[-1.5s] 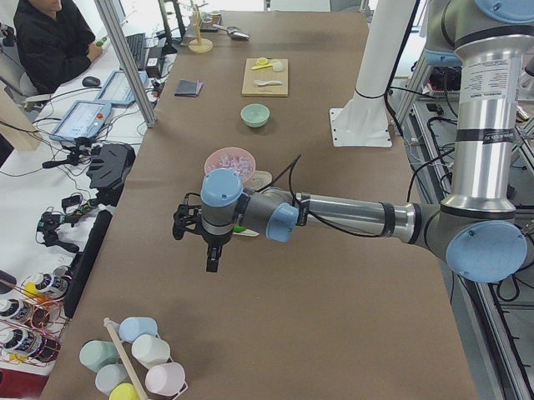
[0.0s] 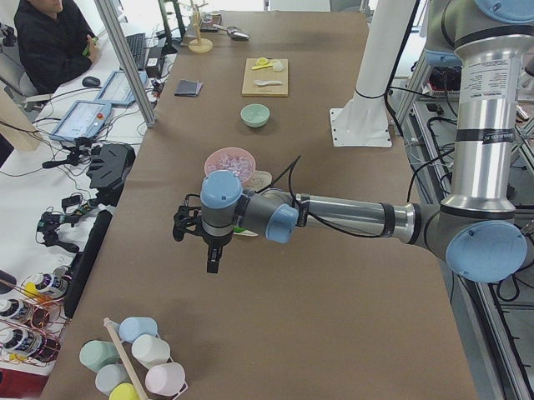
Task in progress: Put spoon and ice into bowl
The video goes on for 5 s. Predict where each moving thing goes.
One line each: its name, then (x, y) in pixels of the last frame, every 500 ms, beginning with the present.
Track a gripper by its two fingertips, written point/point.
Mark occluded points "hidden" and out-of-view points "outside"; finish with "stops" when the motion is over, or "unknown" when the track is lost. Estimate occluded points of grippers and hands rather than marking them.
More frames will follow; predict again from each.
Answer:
robot's left gripper: (213, 267)/(218, 239) (213, 267)/(218, 239) (213, 267)/(218, 239) (213, 267)/(218, 238) (211, 263)/(216, 235) (207, 253)/(213, 226) (198, 213)/(209, 190) (199, 175)/(208, 153) (202, 161)/(207, 140) (212, 163)/(215, 144) (218, 170)/(220, 152)

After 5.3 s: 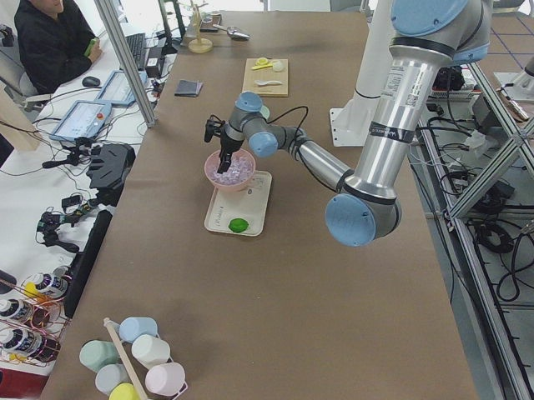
clear ice cube: (223, 179) (223, 179) (223, 179) (223, 179) (223, 179) (223, 179) (223, 179) (223, 179) (222, 179) (222, 179) (220, 158)
robot's left gripper: (220, 173)/(221, 157) (220, 176)/(221, 164) (223, 180)/(224, 170) (224, 182)/(225, 173) (223, 180)/(224, 172) (223, 179)/(224, 172) (222, 181)/(224, 173) (222, 183)/(223, 176) (222, 182)/(223, 176) (222, 180)/(222, 175) (219, 163)/(221, 158)
robot's right gripper: (262, 4)/(262, 0) (261, 9)/(262, 6) (259, 14)/(261, 10) (258, 16)/(260, 12) stops

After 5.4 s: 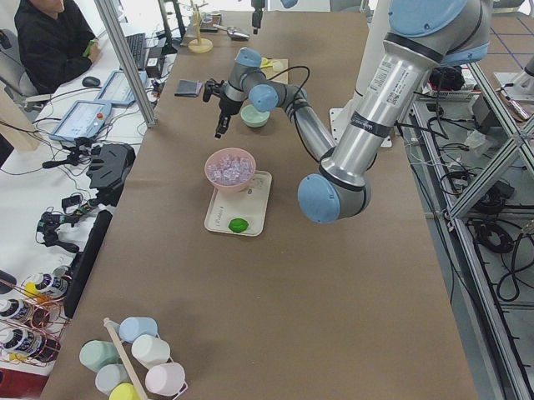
clear ice cube: (218, 137) (224, 127) (231, 118) (237, 111) (239, 112) (242, 113) (244, 114) (249, 117) (252, 119) (252, 119) hidden
robot's left gripper: (218, 136)/(219, 131) (229, 114)/(229, 109) (235, 112)/(235, 107) (237, 112)/(237, 107) (238, 112)/(238, 107) (240, 113)/(240, 108) (245, 114)/(245, 109) (258, 113)/(258, 108) (258, 112)/(259, 107) (247, 114)/(249, 100) (218, 132)/(226, 118)
robot's right gripper: (257, 36)/(260, 30) (263, 56)/(265, 49) (268, 75)/(268, 67) (270, 83)/(269, 74) (271, 85)/(270, 79) (271, 85)/(271, 83) (266, 83)/(266, 81) (258, 82)/(258, 80) (257, 84)/(257, 83) (260, 88)/(260, 87) (259, 94)/(259, 92)

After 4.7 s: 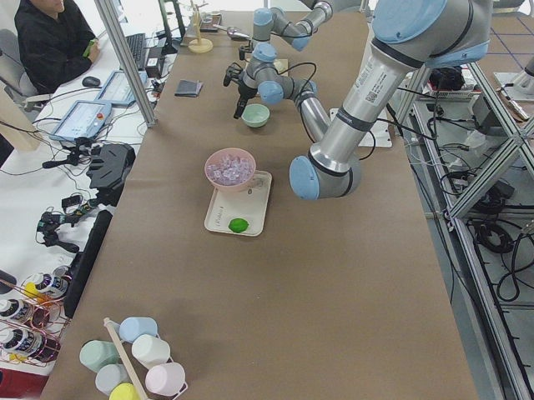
white spoon: hidden (264, 99) (263, 105) (262, 113) stops
robot's left gripper: (235, 118)/(240, 104) (203, 148)/(213, 134) (181, 167)/(195, 153) (182, 177)/(197, 163) (180, 193)/(196, 177) (187, 218)/(201, 198) (208, 251)/(219, 226) (220, 266)/(229, 239) (226, 279)/(231, 250) (231, 286)/(235, 256) (234, 288)/(237, 259)
robot's right gripper: (259, 90)/(259, 88) (260, 99)/(260, 98) (262, 108)/(262, 106) (260, 108)/(260, 100) (253, 79)/(249, 69) (248, 55)/(242, 45) (246, 37)/(242, 26) (256, 12)/(254, 5) (265, 8)/(265, 3) stops

